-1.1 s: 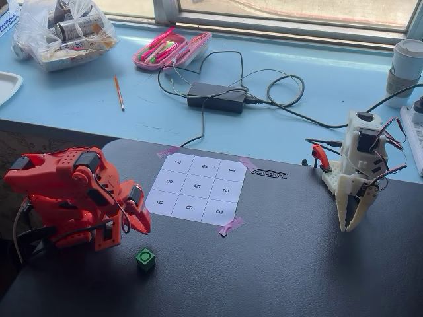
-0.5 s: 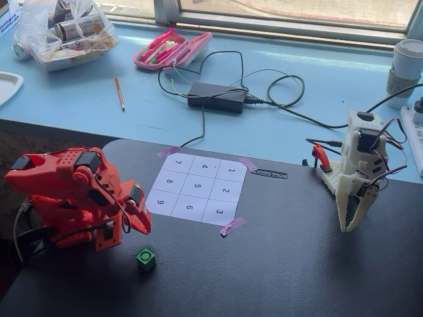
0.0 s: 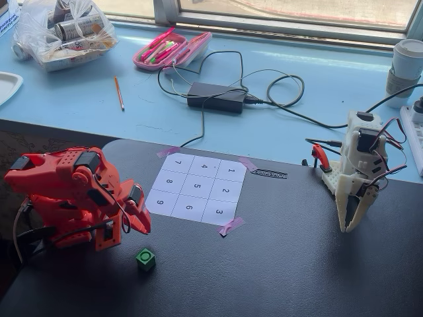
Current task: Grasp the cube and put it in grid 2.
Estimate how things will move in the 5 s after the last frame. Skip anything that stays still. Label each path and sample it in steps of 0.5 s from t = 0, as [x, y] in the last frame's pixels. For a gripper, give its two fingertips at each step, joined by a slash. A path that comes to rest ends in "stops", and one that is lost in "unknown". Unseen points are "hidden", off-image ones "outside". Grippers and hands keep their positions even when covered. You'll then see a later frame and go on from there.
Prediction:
green cube: [146, 260] [146, 260] [146, 260] [146, 260] [146, 260] [145, 259] [142, 258] [149, 250] [199, 204] hidden hidden
left gripper: [147, 234]/[150, 232] [146, 234]/[149, 232] [151, 243]/[155, 241] [157, 252]/[160, 251] [161, 262]/[164, 260] [152, 264]/[158, 265] [137, 261]/[147, 267] [142, 253]/[153, 258] [192, 207]/[208, 209] [211, 176]/[227, 176] [217, 174]/[233, 174]

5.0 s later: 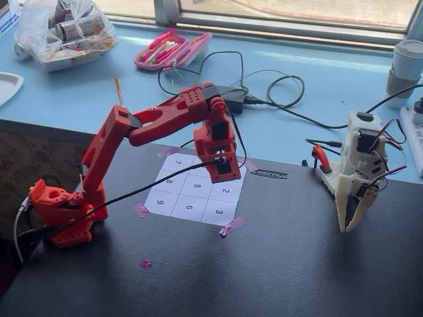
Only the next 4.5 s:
left gripper: [217, 174]/[233, 174] [215, 186]/[230, 186] [214, 190]/[230, 190] [213, 191]/[231, 191] [213, 192]/[237, 191] [212, 179]/[249, 167] [191, 158]/[229, 135] [159, 197]/[186, 172] [153, 234]/[182, 216] [145, 240]/[160, 236]

